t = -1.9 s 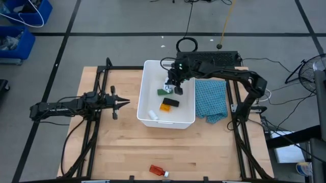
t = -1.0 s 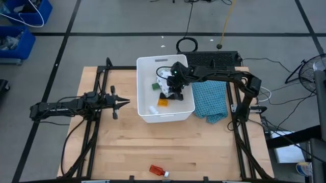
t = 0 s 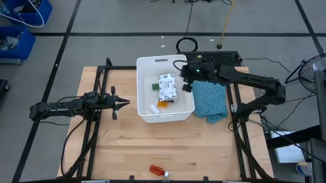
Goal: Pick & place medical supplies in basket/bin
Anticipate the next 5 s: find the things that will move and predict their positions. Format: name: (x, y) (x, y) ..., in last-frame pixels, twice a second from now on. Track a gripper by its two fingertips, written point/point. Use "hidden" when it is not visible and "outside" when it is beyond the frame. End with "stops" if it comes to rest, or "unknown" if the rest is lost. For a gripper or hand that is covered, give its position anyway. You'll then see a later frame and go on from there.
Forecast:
robot's left gripper: (130, 101)/(130, 103) (130, 101)/(130, 103) (130, 101)/(130, 103) (130, 101)/(130, 103) (130, 102)/(130, 103) (130, 102)/(130, 103) (130, 102)/(130, 104) (129, 113)/(129, 114) (131, 130)/(131, 131) (141, 152)/(141, 154) (151, 161)/(146, 175)
robot's right gripper: (179, 74)/(180, 70) (198, 81)/(198, 81) (193, 97)/(193, 97) (196, 94)/(196, 94) (196, 109)/(196, 109) (200, 113)/(200, 113) (204, 114)/(204, 114) stops

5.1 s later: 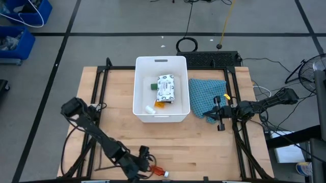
red bottle with white cap: (158, 171) (158, 171) (159, 171) (157, 168) (142, 138) (128, 111) (123, 94) (136, 85) (163, 83) (160, 79) (156, 82)
robot's left gripper: (154, 162)/(148, 177) (158, 166)/(152, 179) (159, 165)/(155, 175) (157, 165)/(154, 171) (142, 137)/(140, 143) (126, 108)/(126, 114) (120, 92)/(122, 97) (140, 83)/(142, 89) (161, 81)/(161, 86) (156, 74)/(157, 78) (153, 83)/(153, 87)

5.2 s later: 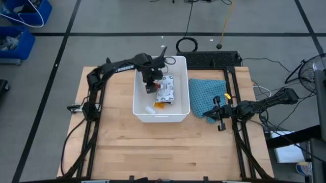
red bottle with white cap: (156, 86) (154, 92) hidden (151, 99) stops
robot's left gripper: (149, 86)/(150, 90) (148, 94)/(149, 98) (147, 97)/(148, 100) (146, 92)/(147, 100) (145, 82)/(145, 92) (136, 90)/(136, 90) (140, 104)/(140, 104) (125, 101)/(125, 101) (127, 107)/(127, 107) (128, 111)/(128, 111) (129, 109)/(129, 109)

